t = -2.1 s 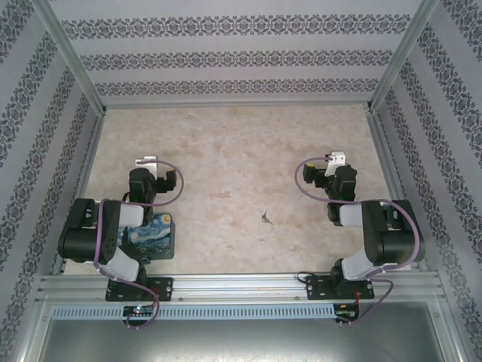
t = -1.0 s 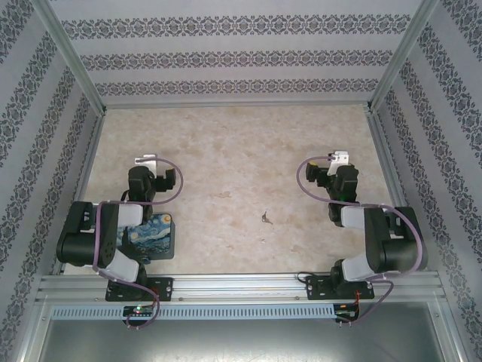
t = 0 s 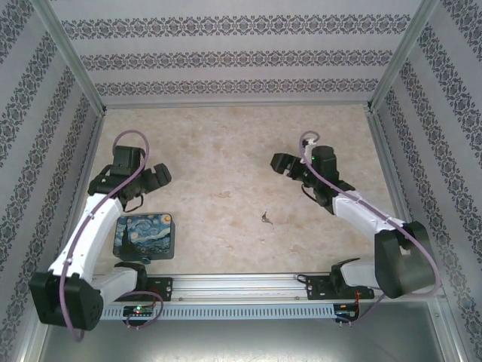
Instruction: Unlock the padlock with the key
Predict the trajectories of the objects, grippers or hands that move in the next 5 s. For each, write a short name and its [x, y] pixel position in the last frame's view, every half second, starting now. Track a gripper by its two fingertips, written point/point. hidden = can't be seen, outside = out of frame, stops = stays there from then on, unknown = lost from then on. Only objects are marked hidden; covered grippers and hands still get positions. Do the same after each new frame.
Starry Night tin box: [144, 236] [145, 235] [164, 222] [199, 199] [218, 188] [218, 188] [221, 188] [228, 188] stops
small padlock: [145, 261] [146, 260] [165, 245] [198, 220] [216, 208] [216, 208] [220, 209] [227, 209] stops
robot's left gripper: [138, 187]/[164, 176] [157, 221]/[183, 211] [177, 207]/[203, 199] [227, 177]/[251, 170] [209, 168]/[234, 161] [178, 181]/[201, 172] [193, 185]/[213, 176] [205, 188]/[225, 178] [206, 185]/[226, 175] [204, 168]/[225, 159] [200, 164]/[223, 156]
robot's right gripper: [274, 157]/[290, 163] [258, 162]/[276, 167] [273, 162]/[289, 168] [281, 168]/[300, 178] [275, 178]/[295, 188] [272, 174]/[289, 186] [257, 181]/[269, 188] [247, 175]/[258, 182] [255, 165]/[276, 175] [286, 162]/[312, 167] [269, 202]/[286, 203]

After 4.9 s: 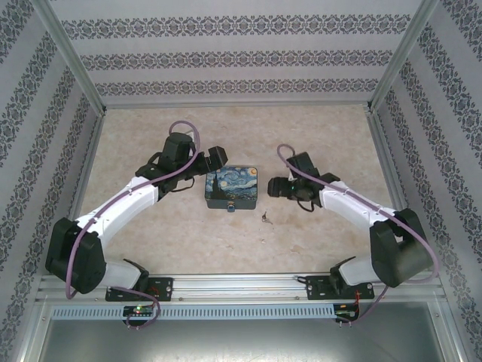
small keys on a ring: [266, 218] [266, 218] hidden hidden hidden hidden [253, 176] [252, 172] [251, 166] stops
robot's left gripper: [202, 164]/[224, 157] [199, 164]/[221, 157] [198, 168]/[220, 161] [197, 169]/[220, 162] [197, 169]/[219, 162] [199, 171]/[221, 163] [227, 170]/[241, 161] [242, 158]/[247, 153] [249, 158]/[252, 154] [251, 158]/[253, 155] [254, 156]/[254, 156]
robot's right gripper: [273, 189]/[293, 191] [263, 213]/[278, 212] [258, 217]/[269, 215] [262, 217]/[268, 216] [264, 216]/[265, 216] [269, 203]/[269, 203] [260, 174]/[260, 174] [252, 165]/[252, 165] stops

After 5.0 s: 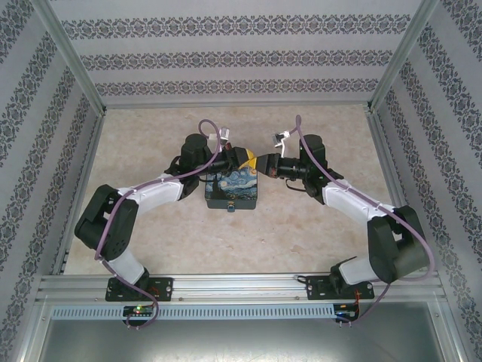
small keys on a ring: [251, 166] [251, 161] [245, 154] [243, 149] [243, 148] [243, 148] [242, 148] [241, 149] stops
robot's left gripper: [254, 156]/[254, 156] [252, 155]/[252, 155] [245, 144]/[245, 144] [241, 137]/[241, 137] [241, 137]/[241, 137] [241, 137]/[241, 137] [241, 137]/[241, 137] [240, 137]/[240, 137] [239, 138]/[239, 138] [238, 141]/[238, 141] [237, 142]/[237, 141]
robot's right gripper: [250, 164]/[250, 164] [265, 155]/[270, 159] [259, 150]/[264, 157] [251, 142]/[254, 148] [246, 139]/[247, 143] [243, 142]/[244, 146] [240, 144]/[241, 147] stops

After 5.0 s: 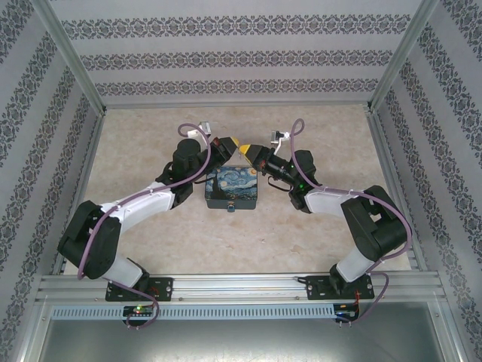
Starry Night tin box: [231, 188] [231, 188] [231, 188] [231, 188] [233, 186] [235, 184] [237, 181] [240, 179] [244, 178] stops
small keys on a ring: [240, 152] [249, 158] [252, 167] [248, 176] [248, 174] [249, 172] [250, 171] [251, 171] stops
robot's left gripper: [237, 141]/[237, 141] [226, 149]/[239, 139] [210, 194]/[230, 191] [218, 215]/[239, 217] [222, 213]/[242, 218] [226, 208]/[245, 215] [235, 203]/[253, 211] [236, 202]/[255, 208] [243, 199]/[259, 202] [247, 199]/[261, 199] [249, 198]/[257, 197]
robot's right gripper: [242, 148]/[242, 148] [251, 151]/[251, 152] [254, 162]/[254, 162] [250, 171]/[250, 172] [250, 174]/[250, 174] [250, 169]/[251, 169] [253, 167]/[253, 167] stops

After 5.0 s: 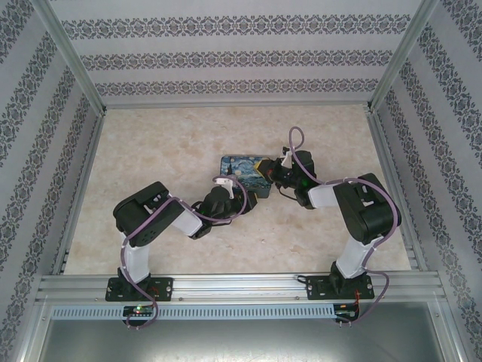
Starry Night tin box: [246, 176] [246, 176] [246, 176] [246, 176] [246, 174] [248, 174] [256, 178] [254, 175] [249, 173] stops
small keys on a ring: [255, 170] [255, 170] [255, 170] [255, 170] [256, 169] [263, 169] [272, 201] [271, 210] [265, 209] [260, 206] [253, 194]
robot's left gripper: [249, 198]/[256, 197] [250, 196]/[263, 193] [250, 197]/[260, 195] [251, 196]/[258, 195] [253, 195]/[255, 195] [254, 196]/[255, 196] [258, 198]/[259, 198] [255, 193]/[256, 192] [245, 190]/[246, 189] stops
robot's right gripper: [256, 166]/[256, 166] [257, 166]/[257, 166] [257, 166]/[257, 166] [257, 166]/[257, 166] [258, 164]/[258, 165] [268, 159]/[268, 159] [276, 199]/[276, 199] [272, 208]/[272, 208] [262, 208]/[263, 208] [260, 199]/[260, 199] [256, 192]/[256, 192]

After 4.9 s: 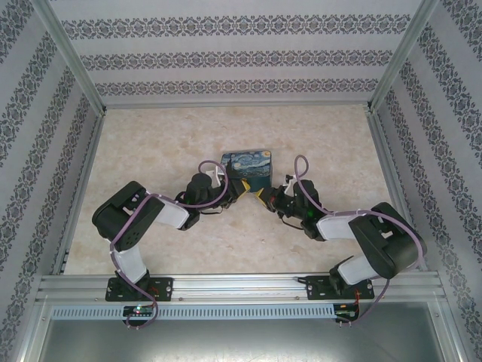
Starry Night tin box: [246, 171] [246, 171] [245, 169] [245, 164] [245, 161] [241, 157] [240, 158] [244, 165] [245, 167] [247, 169] [248, 170]
small keys on a ring: [254, 195] [252, 192] [252, 190] [253, 185] [253, 181] [250, 177] [250, 179] [254, 189] [253, 191] hidden hidden
robot's left gripper: [247, 187]/[248, 187] [247, 187]/[248, 186] [247, 187]/[248, 186] [249, 182]/[250, 181] [248, 178]/[249, 177] [248, 175]/[249, 174] [246, 178]/[247, 177] [249, 186]/[249, 185] [249, 188]/[250, 187] stops
robot's right gripper: [257, 194]/[257, 194] [256, 190]/[256, 191] [255, 190]/[255, 190] [258, 182]/[258, 182] [255, 178]/[255, 178] [252, 174]/[252, 174] [250, 173]/[251, 177] [260, 185]/[265, 197] [253, 188]/[266, 190] [256, 207]/[267, 201] [256, 203]/[264, 197]

